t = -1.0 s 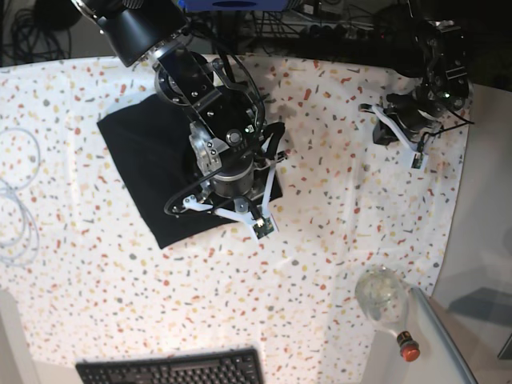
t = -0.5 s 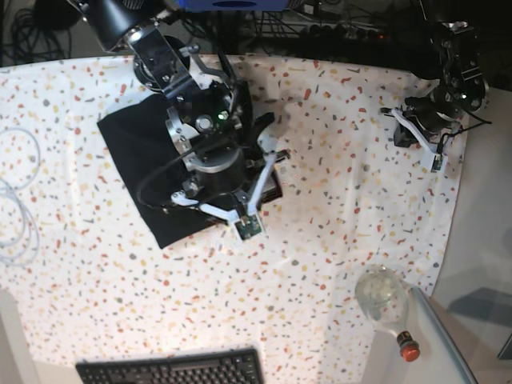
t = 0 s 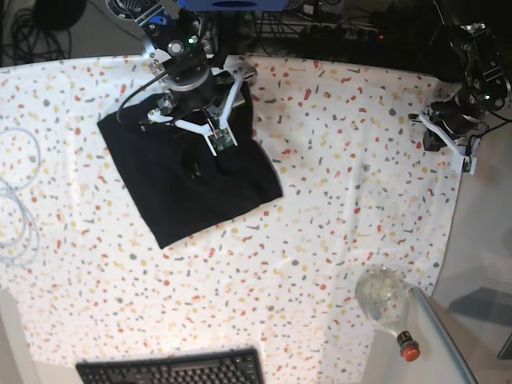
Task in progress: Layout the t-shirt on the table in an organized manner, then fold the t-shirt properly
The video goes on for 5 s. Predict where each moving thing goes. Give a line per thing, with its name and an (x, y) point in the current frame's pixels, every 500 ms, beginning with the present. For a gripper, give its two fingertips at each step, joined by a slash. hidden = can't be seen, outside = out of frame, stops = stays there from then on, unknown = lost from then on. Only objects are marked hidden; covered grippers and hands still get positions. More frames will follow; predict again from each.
black t-shirt: (191, 162) (193, 163) (195, 164) (201, 164) (206, 159) (224, 147) (224, 147) (224, 147) (224, 147) (234, 154) (192, 145)
robot's left gripper: (426, 147)/(426, 147) (424, 138)/(424, 138) (424, 138)/(424, 138) (423, 139)/(423, 139) (421, 139)/(421, 139) (417, 139)/(417, 139) (363, 178)/(335, 170) (285, 176)/(252, 168) (285, 169)/(250, 159) (273, 179)/(270, 178) (201, 189)/(201, 185)
robot's right gripper: (228, 130)/(205, 139) (219, 120)/(196, 128) (211, 127)/(208, 128) (252, 135)/(249, 136) (261, 112)/(259, 113) (298, 112)/(280, 123) (218, 180)/(197, 187) (157, 178)/(137, 181) (156, 177)/(136, 179) (112, 187)/(92, 186) (42, 181)/(26, 172)

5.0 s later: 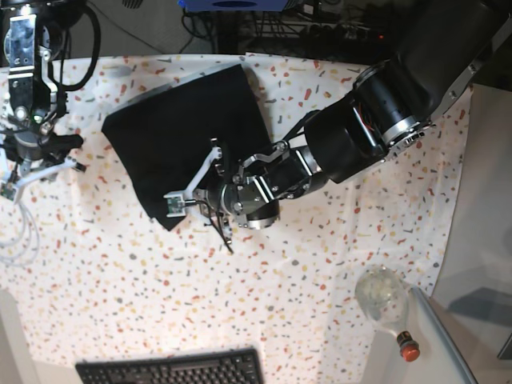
black t-shirt: (192, 145) (182, 146) (175, 154) (172, 162) stops
robot's left gripper: (201, 189)/(201, 185) (176, 192)/(176, 188) (172, 201)/(172, 197) (154, 236)/(152, 205) (215, 197)/(215, 197) (224, 143)/(224, 142) (226, 154)/(226, 154) (302, 92)/(302, 92) outside outside outside
robot's right gripper: (42, 181)/(26, 172) (39, 167)/(24, 158) (39, 167)/(24, 158) (39, 167)/(24, 158) (117, 171)/(117, 171) (131, 135)/(131, 135) (128, 131)/(128, 131) (33, 80)/(33, 80) outside outside outside

